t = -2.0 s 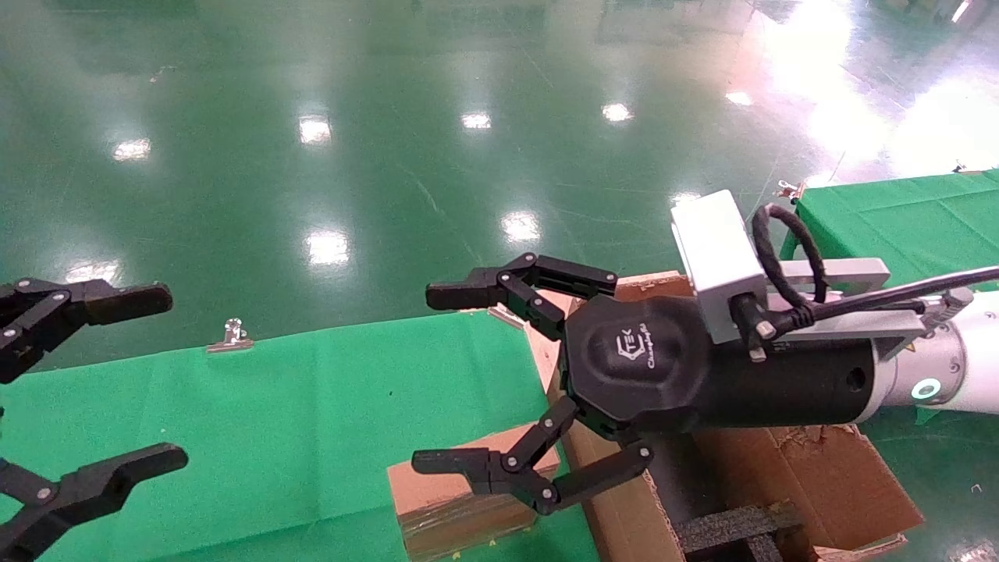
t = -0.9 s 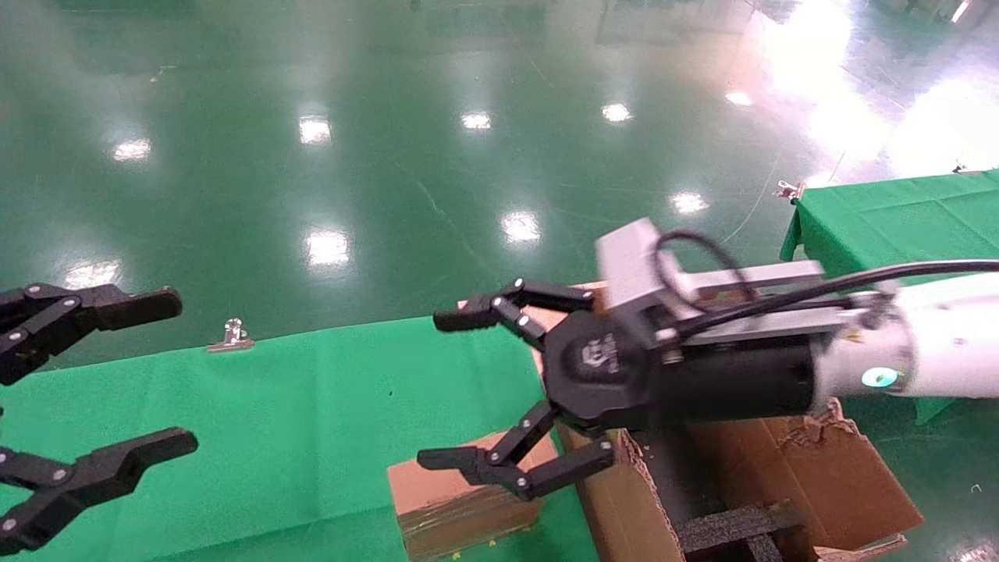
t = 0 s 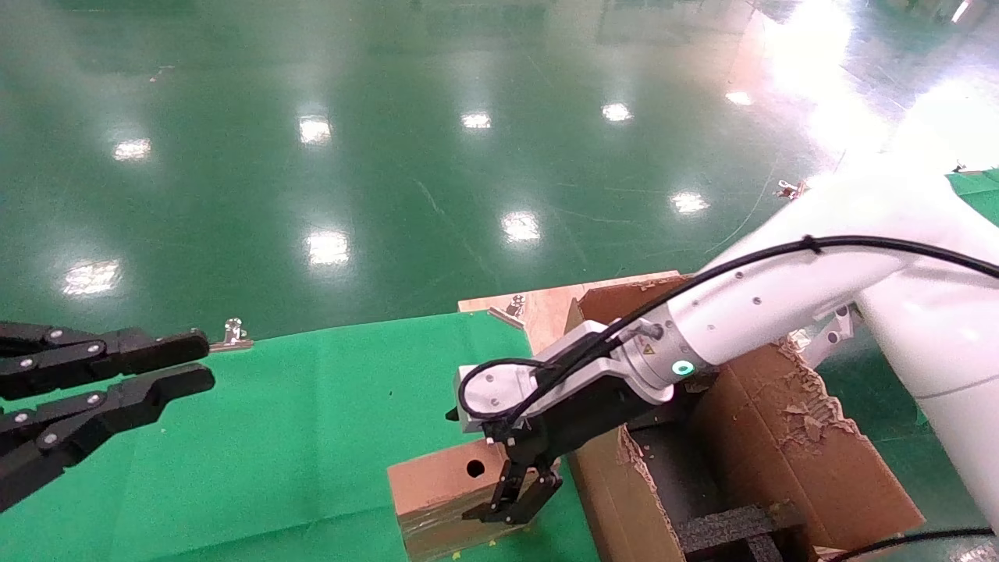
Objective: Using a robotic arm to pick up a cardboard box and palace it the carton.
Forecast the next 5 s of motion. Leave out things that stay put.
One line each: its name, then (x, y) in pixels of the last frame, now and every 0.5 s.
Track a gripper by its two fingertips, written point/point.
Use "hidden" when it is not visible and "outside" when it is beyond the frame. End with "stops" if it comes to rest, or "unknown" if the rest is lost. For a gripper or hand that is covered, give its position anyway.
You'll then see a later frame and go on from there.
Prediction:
small brown cardboard box: (471, 495) (471, 495) (471, 495) (470, 489) (464, 468) (456, 316) (523, 262) (693, 272) (785, 293) (804, 315) (815, 337)
robot's left gripper: (81, 410)/(77, 373) (82, 394)/(81, 386) (82, 398)/(80, 383) (78, 422)/(72, 363) (58, 462)/(49, 339) (41, 484)/(32, 329) stops
robot's right gripper: (474, 508)/(458, 430) (491, 499)/(465, 428) (487, 495)/(462, 429) (481, 488)/(463, 441) (472, 450)/(464, 429) (475, 313)/(469, 298) (550, 257)/(545, 242) (742, 256)/(740, 242) (817, 299)/(816, 286) (806, 305)/(810, 296) (822, 316)/(829, 311)

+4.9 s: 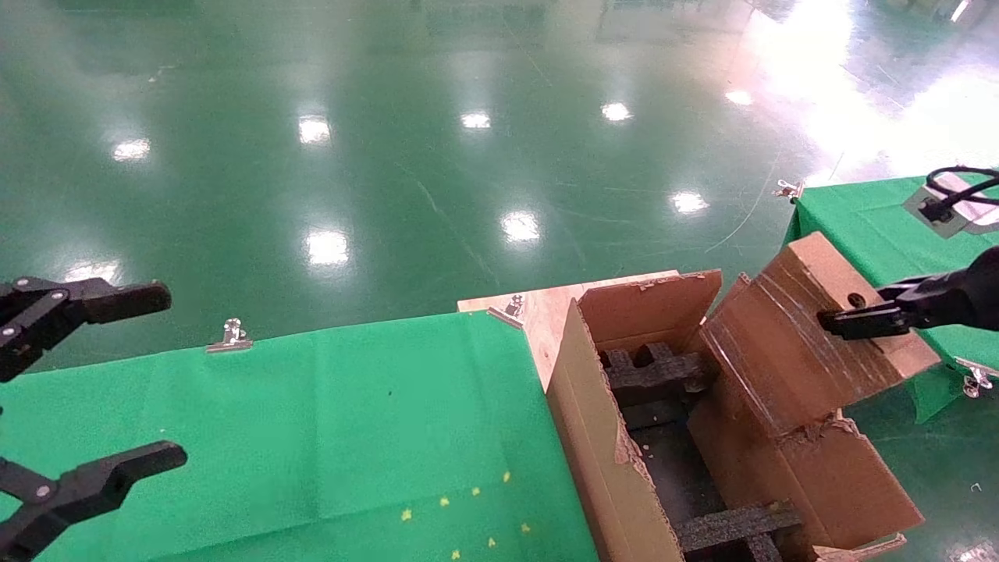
small brown cardboard box: (816, 334) (810, 351) (798, 389) (782, 403) (767, 416) (754, 424) (745, 435) (740, 441) (734, 446) (726, 451) (721, 454)
robot's right gripper: (820, 314)/(828, 309) (819, 336)/(827, 333) (797, 368)/(805, 365) (780, 384)/(789, 381) (766, 396)/(774, 394) (747, 409)/(755, 406) (735, 424)/(742, 421) (729, 434)/(736, 431) (728, 430)/(742, 424) (729, 398)/(758, 385) (659, 315)/(696, 291)

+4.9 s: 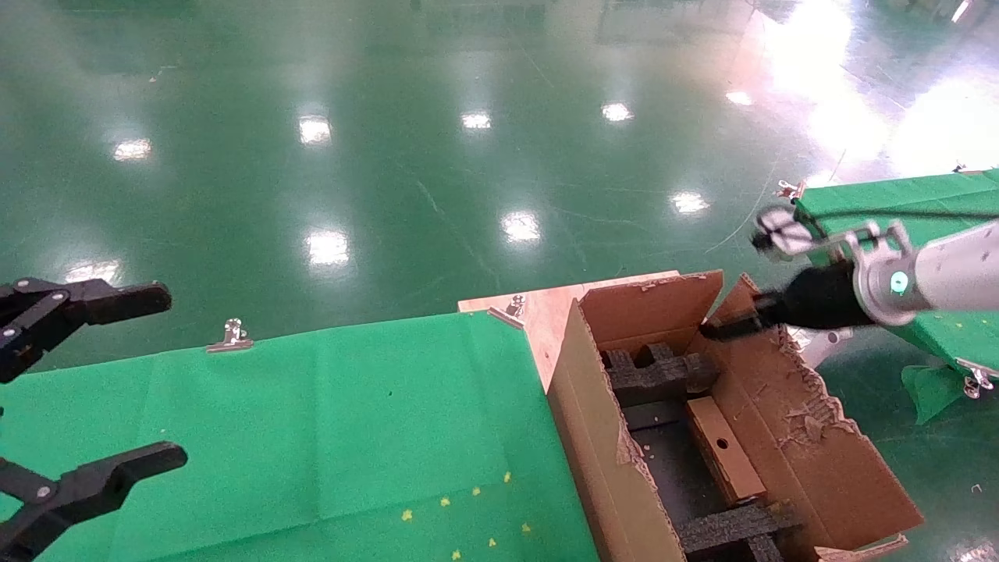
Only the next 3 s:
robot's right gripper: (683, 327)/(720, 306) (579, 314)/(612, 283) (551, 324)/(581, 287) (492, 352)/(516, 297) (446, 385)/(464, 305) (425, 419)/(436, 309) (430, 444)/(437, 310)

